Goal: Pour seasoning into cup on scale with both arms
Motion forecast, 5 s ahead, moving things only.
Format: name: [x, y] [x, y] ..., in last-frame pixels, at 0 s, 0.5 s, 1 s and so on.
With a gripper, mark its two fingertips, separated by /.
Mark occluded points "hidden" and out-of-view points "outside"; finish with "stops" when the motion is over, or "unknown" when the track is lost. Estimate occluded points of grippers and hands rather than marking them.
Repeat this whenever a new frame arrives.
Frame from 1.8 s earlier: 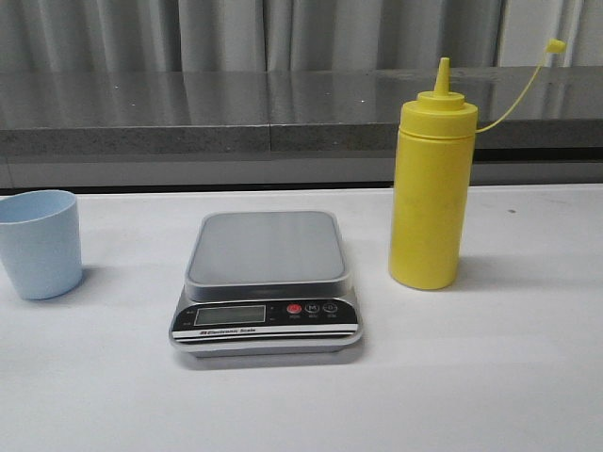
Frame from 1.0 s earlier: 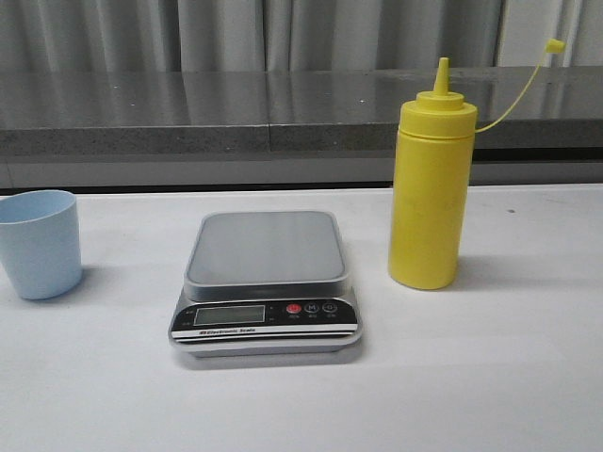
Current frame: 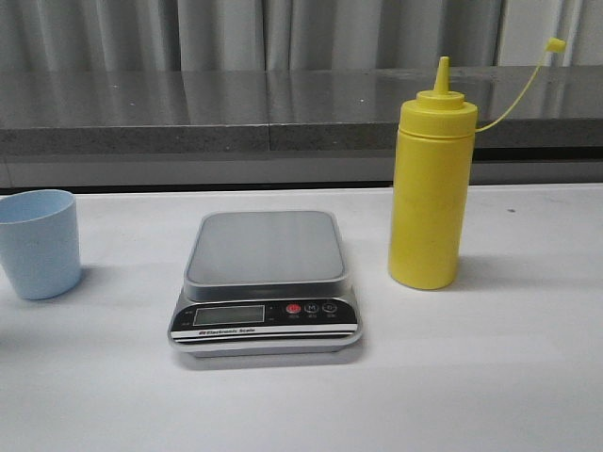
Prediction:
light blue cup: [39, 244] [39, 244] [39, 244] [38, 245] [66, 162] [197, 156] [265, 186] [268, 203] stops
robot's left gripper: outside outside outside/[3, 251] outside outside [164, 113]/[167, 112] [227, 178]/[230, 178] [229, 188]/[232, 188] [206, 182]/[253, 183] [166, 63]/[222, 59] outside/[50, 15]

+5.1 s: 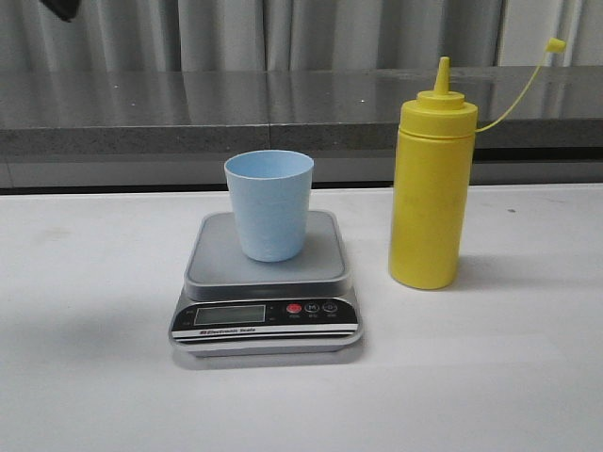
robot's left gripper: outside/[3, 10] outside stops
robot's right gripper: outside outside outside outside outside outside outside outside [561, 129]/outside [496, 205]/[563, 197] [455, 198]/[515, 191]

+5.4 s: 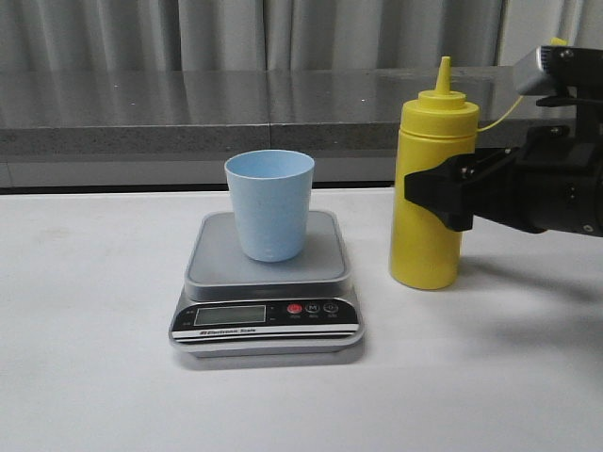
yellow squeeze bottle: [432, 185] [432, 185] [431, 176] [425, 162] [419, 148] [409, 131] [392, 110] [391, 104] [404, 92] [439, 62] [459, 80]
robot's right gripper: [428, 190]/[484, 181] [415, 197]/[459, 188] [415, 187]/[458, 175] [417, 168]/[449, 131] [414, 148]/[427, 96] [412, 156]/[409, 99] [400, 131]/[386, 74] [400, 127]/[383, 70] [391, 126]/[397, 69] [421, 62]/[463, 25] [439, 77]/[490, 59]

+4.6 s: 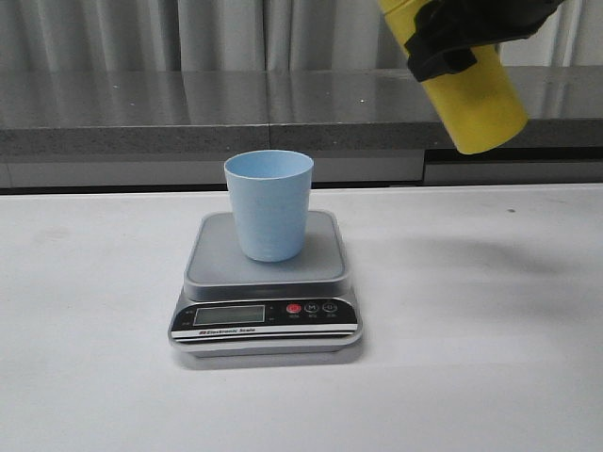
yellow squeeze bottle: [451, 56] [461, 87] [472, 100] [448, 146] [433, 177] [432, 182] stops
robot's right gripper: [431, 52]/[478, 21] [441, 80]/[492, 63] [451, 96]/[506, 84] [422, 148]/[471, 134] [413, 195]/[459, 183] [408, 193]/[459, 180] [404, 189]/[462, 174] [439, 243]/[501, 229] [509, 130]/[585, 123] outside outside

